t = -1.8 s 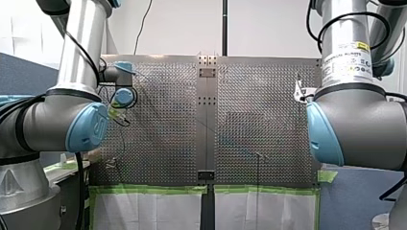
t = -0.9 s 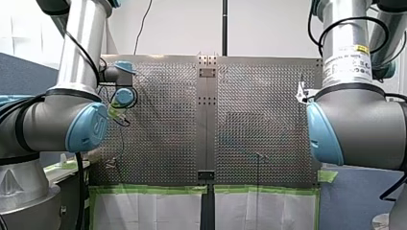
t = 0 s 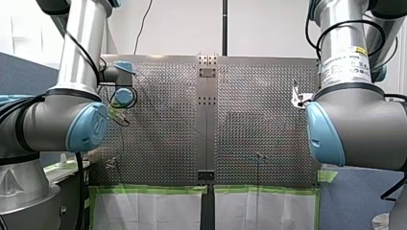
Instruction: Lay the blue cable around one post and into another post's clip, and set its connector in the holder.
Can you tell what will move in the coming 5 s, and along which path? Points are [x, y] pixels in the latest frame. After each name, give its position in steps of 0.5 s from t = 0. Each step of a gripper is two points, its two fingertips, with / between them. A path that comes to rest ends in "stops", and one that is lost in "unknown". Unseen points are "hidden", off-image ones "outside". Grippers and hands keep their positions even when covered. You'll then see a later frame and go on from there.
blue cable: [203, 135] [203, 130] [203, 130] [203, 127] stops

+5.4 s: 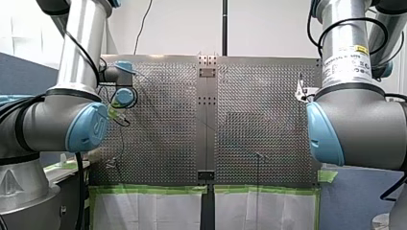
left gripper: [128, 95]/[127, 97] [126, 95]/[128, 97] [125, 94]/[130, 98] [124, 93]/[132, 98] [124, 90]/[132, 95] [123, 87]/[132, 93] [122, 82]/[131, 88] [118, 67]/[128, 72] [117, 50]/[126, 55] [122, 59]/[128, 63] [127, 65]/[129, 69]

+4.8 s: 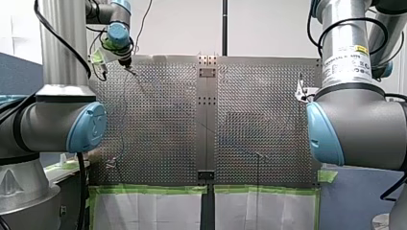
left gripper: [125, 65]/[129, 68] [128, 66]/[130, 70] [130, 65]/[129, 69] [129, 68]/[128, 71] [128, 68]/[127, 71] [128, 68]/[127, 71] [128, 68]/[127, 71] [130, 68]/[128, 72] [142, 76]/[142, 81] [157, 95]/[157, 104] [169, 115]/[168, 127]

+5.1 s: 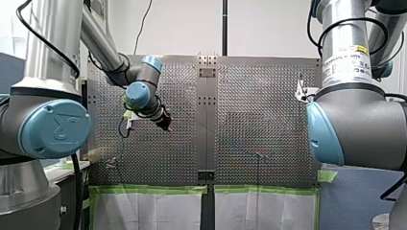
left gripper: [171, 119]/[170, 132] [181, 130]/[177, 144] [178, 132]/[176, 147] [179, 126]/[179, 140] [178, 117]/[179, 132] [175, 114]/[176, 128] [172, 111]/[173, 125] [168, 111]/[169, 125] stops

